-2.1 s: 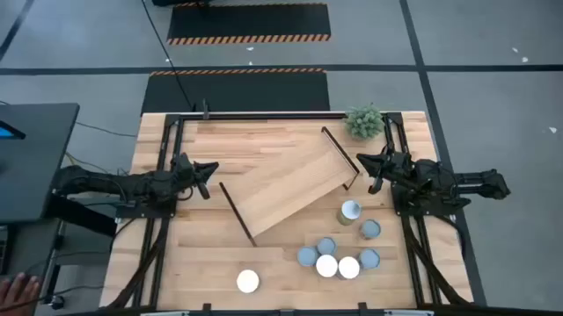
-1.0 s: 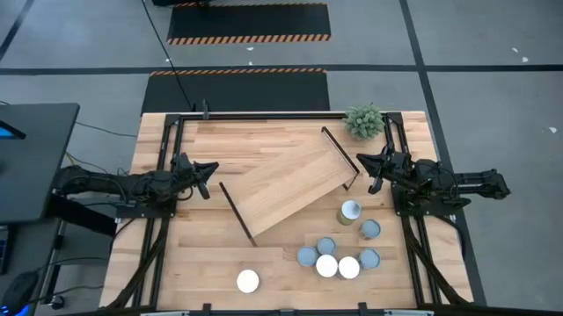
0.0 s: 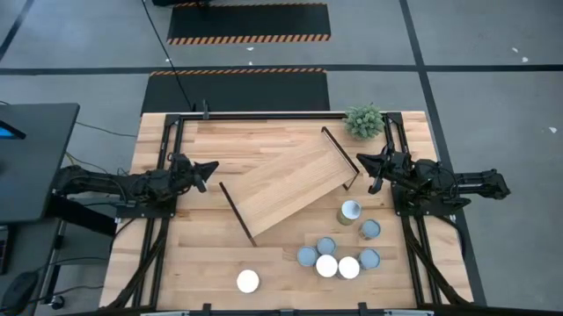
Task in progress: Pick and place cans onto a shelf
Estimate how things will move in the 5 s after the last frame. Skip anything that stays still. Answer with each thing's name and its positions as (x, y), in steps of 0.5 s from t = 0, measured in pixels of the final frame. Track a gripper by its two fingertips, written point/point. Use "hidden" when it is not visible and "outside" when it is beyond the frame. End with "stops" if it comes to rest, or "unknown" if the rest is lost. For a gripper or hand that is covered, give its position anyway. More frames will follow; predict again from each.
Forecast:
robot's left gripper: (218, 163)/(219, 163) (211, 152)/(211, 152) (208, 149)/(207, 149) (201, 142)/(200, 143) (207, 149)/(208, 157) (216, 152)/(217, 163) stops
robot's right gripper: (356, 155)/(357, 153) (362, 149)/(362, 148) (374, 140)/(373, 139) (370, 144)/(369, 143) (358, 155)/(358, 154) (342, 174)/(344, 166) (347, 194)/(347, 181) (358, 209)/(358, 193) (366, 217)/(366, 195) (353, 219)/(352, 198) (346, 222)/(347, 204)

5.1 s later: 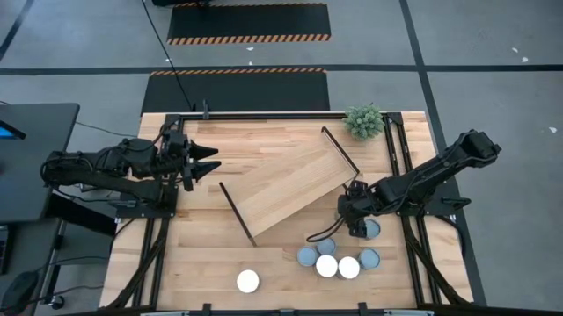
green-labelled can: (347, 212) (343, 211) (336, 200) (323, 173) (318, 152) (320, 140) stops
robot's right gripper: (346, 221)/(347, 204) (343, 221)/(341, 202) (341, 212)/(337, 192) (324, 178)/(321, 160) (321, 154)/(317, 137) (324, 146)/(318, 129) (325, 149)/(318, 127) (326, 145)/(320, 122) (332, 139)/(329, 114) (332, 189)/(330, 163) (345, 259)/(338, 232)

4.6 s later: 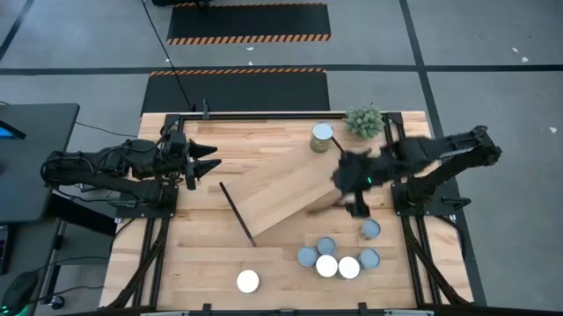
blue-labelled can: (347, 268) hidden hidden hidden hidden (341, 248) (335, 210) (308, 173) (303, 154) (301, 147) (301, 147)
robot's right gripper: (335, 209)/(331, 182) (345, 273)/(338, 245) (342, 282)/(338, 254) (344, 283)/(342, 255) (347, 280)/(345, 255) (345, 259)/(342, 240) (339, 218)/(333, 199) (312, 182)/(305, 163) (305, 161)/(297, 144) stops

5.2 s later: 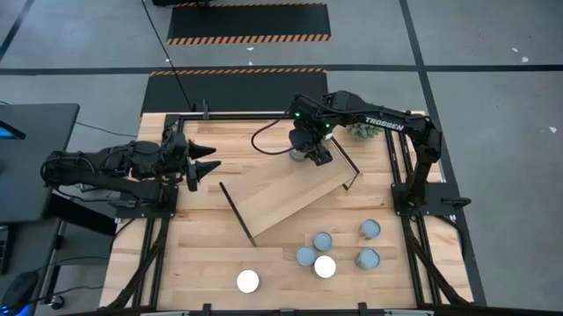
robot's right gripper: (305, 158)/(296, 140) (306, 156)/(297, 135) (307, 155)/(298, 134) (310, 154)/(302, 133) (312, 152)/(305, 130) (315, 147)/(310, 124) (310, 200)/(303, 174) (315, 275)/(304, 247) (326, 281)/(315, 255) (329, 279)/(317, 255) (327, 279)/(317, 260)

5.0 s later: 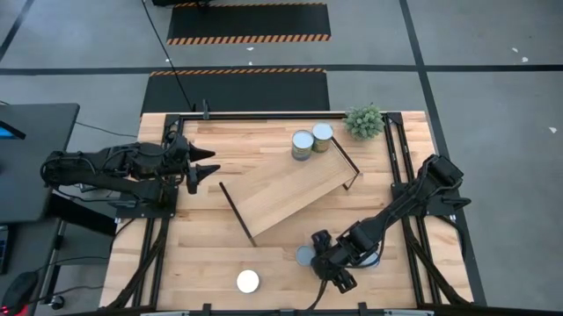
yellow-green labelled can: hidden (340, 204) (340, 175) (340, 157) stops
robot's left gripper: (216, 154)/(220, 166) (215, 153)/(220, 165) (214, 149)/(220, 160) (212, 146)/(219, 157) (212, 146)/(219, 157) (212, 146)/(219, 157) (217, 158)/(221, 170) (217, 212)/(209, 225) (196, 275)/(189, 289) (208, 278)/(207, 297) (233, 270)/(236, 293)
robot's right gripper: (327, 279)/(317, 260) (340, 242)/(332, 221) (346, 179)/(340, 159) (344, 168)/(335, 150) (344, 171)/(336, 150) (358, 169)/(353, 145) (346, 201)/(345, 174) (323, 243)/(324, 216) (316, 262)/(314, 233) (315, 260)/(313, 231) (312, 255)/(311, 226)

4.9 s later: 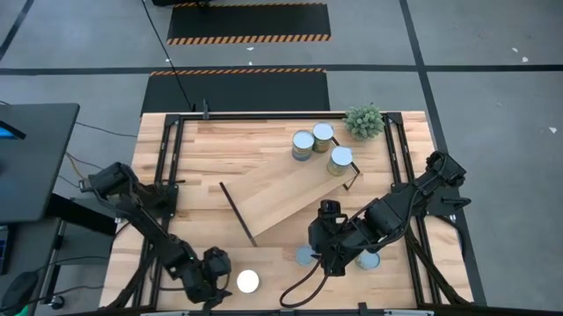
silver-topped can: (248, 281) (248, 281) (250, 283) (252, 282) (272, 266) (291, 247) (301, 220) (311, 193) (317, 177) stops
robot's left gripper: (229, 272)/(231, 295) (243, 272)/(243, 297) (251, 272)/(255, 297) (255, 275)/(258, 295) (266, 285)/(266, 308) (294, 229)/(296, 251) (303, 175)/(306, 195) (312, 167)/(316, 186) (315, 168)/(319, 189) (319, 164)/(323, 186) (322, 152)/(325, 175)
robot's right gripper: (312, 255)/(311, 226) (311, 255)/(311, 226) (311, 254)/(310, 225) (311, 254)/(311, 225) (325, 246)/(325, 218) (334, 225)/(339, 199) (343, 215)/(351, 190) stops

